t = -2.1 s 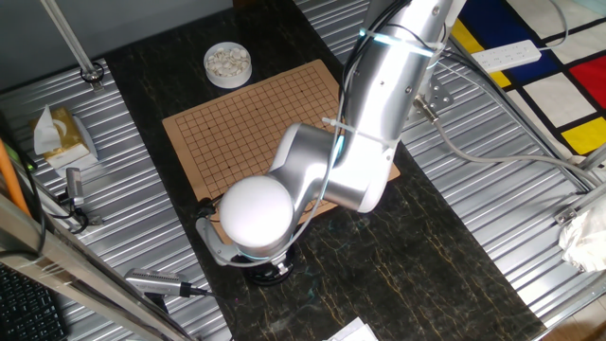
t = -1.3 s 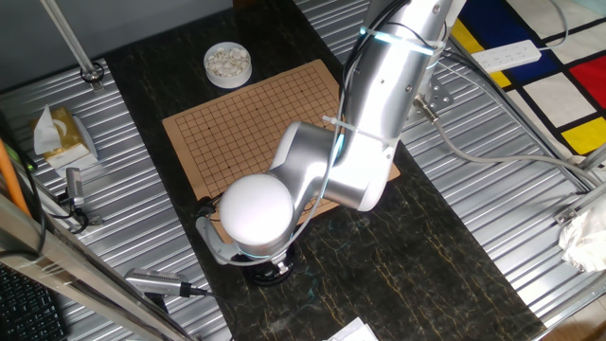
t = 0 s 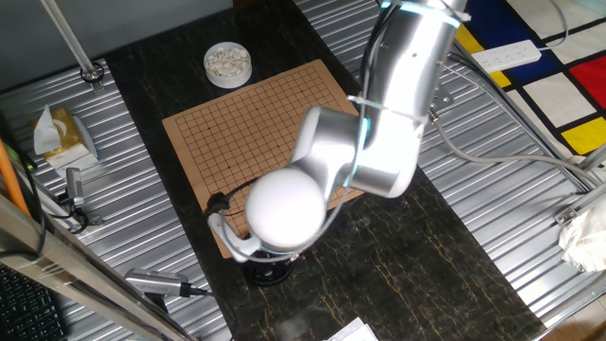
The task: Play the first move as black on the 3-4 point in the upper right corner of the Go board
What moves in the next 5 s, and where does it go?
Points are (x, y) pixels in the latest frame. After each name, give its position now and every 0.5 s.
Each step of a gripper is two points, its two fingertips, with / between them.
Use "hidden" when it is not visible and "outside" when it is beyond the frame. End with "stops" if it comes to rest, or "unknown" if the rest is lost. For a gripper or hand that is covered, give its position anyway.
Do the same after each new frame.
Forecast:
gripper: (276, 240)/(275, 239) (279, 234)/(278, 233) (278, 233)/(277, 232) (277, 228)/(276, 228) (277, 230)/(276, 229) (278, 228)/(277, 227) (278, 230)/(277, 229) (278, 229)/(277, 228) (276, 215)/(275, 214) (276, 190)/(275, 189) (273, 175)/(272, 174)

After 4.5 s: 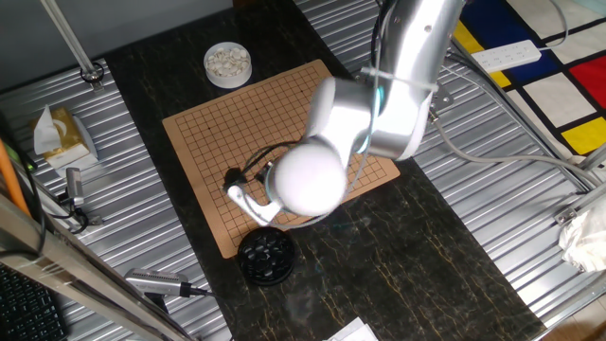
gripper: (276, 190)/(275, 189) (273, 175)/(272, 174) (269, 171)/(268, 170) (261, 156)/(260, 155) (253, 148)/(252, 147) (253, 149)/(252, 148) (253, 150)/(252, 149) (258, 145)/(258, 144) (247, 140)/(246, 139) (231, 128)/(230, 128) (216, 121)/(215, 120)

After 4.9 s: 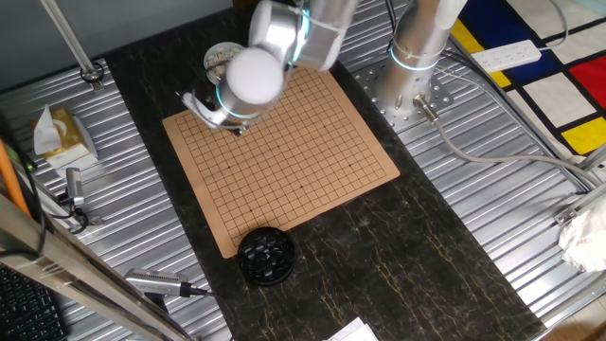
gripper: (219, 122)/(218, 121) (208, 125)/(207, 124) (209, 117)/(208, 116) (206, 120)/(206, 119) (207, 119)/(206, 118) (206, 120)/(205, 119) stops

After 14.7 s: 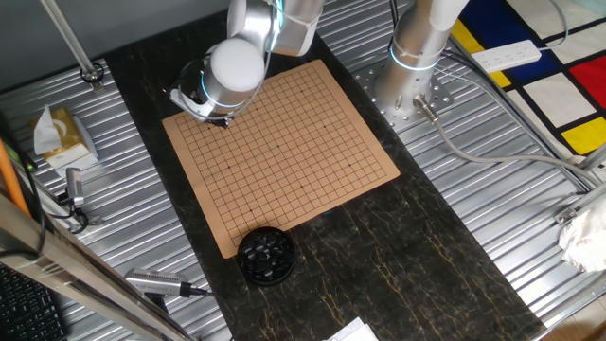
gripper: (209, 120)/(203, 116) (209, 121)/(203, 116) (208, 121)/(202, 116) (208, 121)/(202, 117) (207, 121)/(202, 117) (207, 122)/(201, 117) (206, 122)/(200, 117) (207, 120)/(201, 116) (205, 121)/(200, 116) (203, 125)/(203, 125) (209, 134)/(209, 134)

